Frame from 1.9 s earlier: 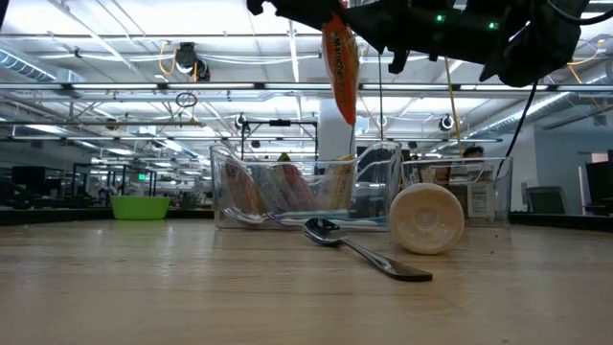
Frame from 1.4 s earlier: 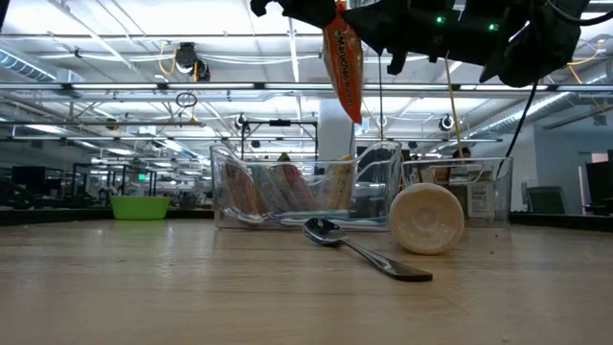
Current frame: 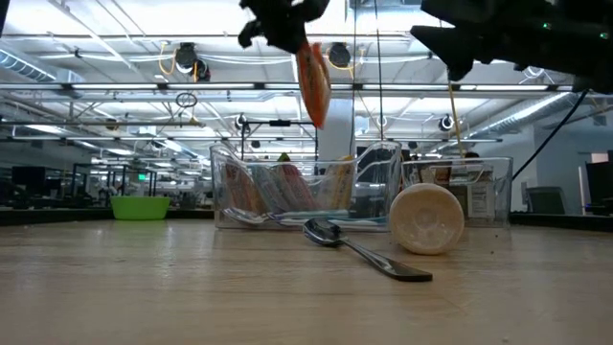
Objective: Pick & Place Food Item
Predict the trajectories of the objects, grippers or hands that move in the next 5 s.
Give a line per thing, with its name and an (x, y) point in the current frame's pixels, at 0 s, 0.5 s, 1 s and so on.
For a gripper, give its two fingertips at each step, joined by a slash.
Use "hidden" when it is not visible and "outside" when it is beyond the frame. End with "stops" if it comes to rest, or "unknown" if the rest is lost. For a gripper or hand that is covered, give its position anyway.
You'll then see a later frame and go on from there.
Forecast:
orange ramen packet: (313, 83) (307, 105) (306, 134) (308, 167) (312, 183) (316, 186) stops
robot's left gripper: (313, 54)/(313, 54) (298, 81)/(298, 81) (310, 114)/(310, 114) (313, 160)/(314, 160) (312, 174)/(312, 174) (314, 181)/(314, 181) (317, 179)/(329, 173) (320, 160)/(336, 148) (312, 102)/(326, 86) (307, 19)/outside (302, 21)/outside
robot's right gripper: (418, 7)/(409, 30) outside/(420, 12) outside/(420, 10) outside/(420, 11) outside/(420, 10) outside/(419, 12) outside/(419, 15) outside/(418, 18) (430, 1)/(416, 25) (427, 20)/(414, 44) (427, 51)/(415, 75)

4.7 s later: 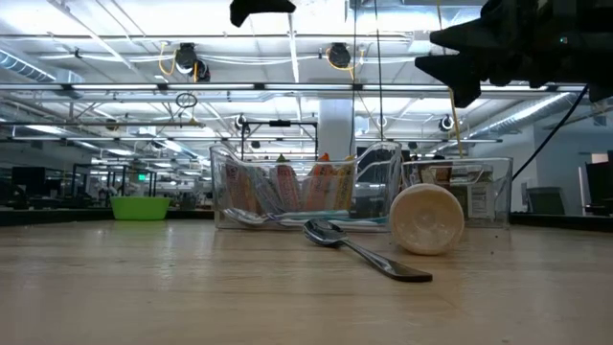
robot's left gripper: (298, 10)/outside (301, 16)/outside outside outside (307, 2)/outside (308, 20)/outside (314, 41)/(316, 16) (292, 55)/(293, 23) (282, 139)/(294, 112) (284, 228)/(305, 209) (299, 237)/(322, 216)
robot's right gripper: (426, 37)/(414, 60) (427, 57)/(415, 80) (426, 44)/(414, 67) (426, 47)/(414, 70) (426, 46)/(414, 71) (426, 47)/(414, 70) (429, 70)/(416, 89) (448, 69)/(428, 89) (470, 97)/(443, 111) stops

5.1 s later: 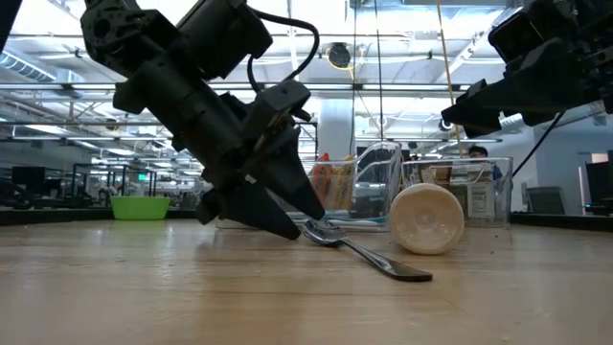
metal spoon: (364, 250) (349, 250) (327, 213) (325, 133) (333, 74) (343, 63) (346, 58) (345, 56) (344, 55) (336, 58) (337, 64)
robot's left gripper: (297, 239)/(320, 218) (301, 236)/(307, 231) (319, 206)/(319, 205) (299, 69)/(300, 69) (297, 38)/(297, 38) (305, 38)/(305, 38) (308, 26)/(308, 25) (305, 28)/(305, 28) (304, 29)/(305, 28) (311, 26)/(316, 18) (302, 4)/outside
robot's right gripper: (467, 97)/(442, 113) (467, 96)/(441, 111) (467, 95)/(441, 111) (447, 35)/(425, 51) (358, 30)/(359, 34) (328, 46)/(340, 40) (332, 70)/(345, 63) (336, 67)/(341, 64) (340, 66)/(340, 65) (336, 67)/(337, 67) (340, 76)/(340, 76)

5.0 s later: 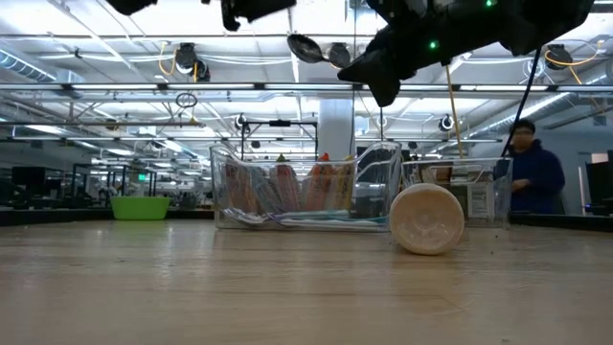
metal spoon: (337, 64) (338, 58) (331, 78) (315, 128) (305, 178) (298, 198) (297, 203) (295, 207) (293, 211) stops
robot's left gripper: (302, 4)/outside outside outside outside outside outside outside outside outside outside (325, 47)/(332, 18)
robot's right gripper: (340, 76)/(340, 76) (346, 70)/(346, 70) (331, 80)/(331, 80) (314, 134)/(314, 134) (307, 183)/(307, 183) (311, 204)/(311, 204) (311, 205)/(311, 205) (301, 173)/(304, 176) (328, 57)/(327, 63) (423, 29)/(415, 39) (470, 79)/(452, 87)

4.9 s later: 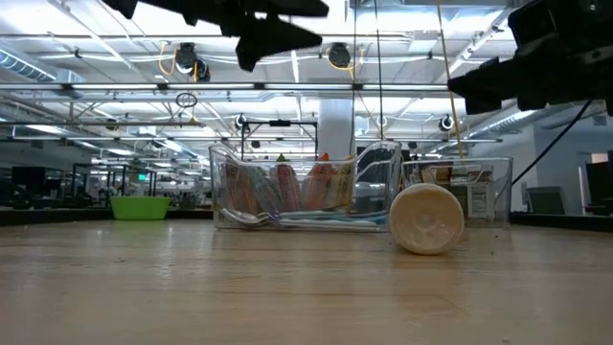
spice jar with purple label: (427, 218) (427, 218) (427, 218) (422, 218) (416, 218) (411, 218) (418, 218) (425, 218) (430, 218) (437, 218) (443, 218)
robot's left gripper: (324, 30)/outside (328, 28)/outside (372, 18)/outside (401, 131)/(460, 102) (410, 178)/(469, 155) (369, 200)/(424, 187) (367, 214)/(421, 204) (359, 218)/(411, 209) (360, 219)/(410, 210) (366, 219)/(401, 212) (378, 216)/(413, 207)
robot's right gripper: (463, 72)/(447, 80) (510, 105)/(468, 114) (587, 92)/(513, 107) outside/(544, 144) (601, 150)/(527, 152) (601, 153)/(528, 155) (601, 155)/(529, 157) stops

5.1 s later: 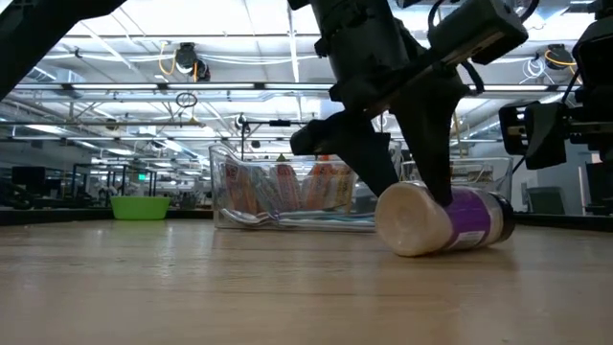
spice jar with purple label: (444, 218) (500, 171) (500, 170) (516, 157) (533, 145) (533, 145) (533, 145) (526, 156) (519, 168) (503, 158) (463, 122)
robot's left gripper: (386, 212)/(422, 201) (440, 165)/(478, 142) (446, 163)/(481, 140) (477, 144)/(515, 116) (478, 143)/(514, 116) (478, 143)/(513, 116) (478, 143)/(513, 115) (475, 144)/(523, 98) (480, 109)/(524, 55) outside outside
robot's right gripper: (602, 159)/(529, 159) (572, 127)/(510, 125) outside/(533, 107) (596, 95)/(507, 101) (611, 120)/(517, 123) (606, 130)/(521, 130) (593, 135)/(531, 135) (593, 137)/(531, 136) (581, 157)/(525, 151) (553, 129)/(507, 127) (498, 98)/(472, 100)

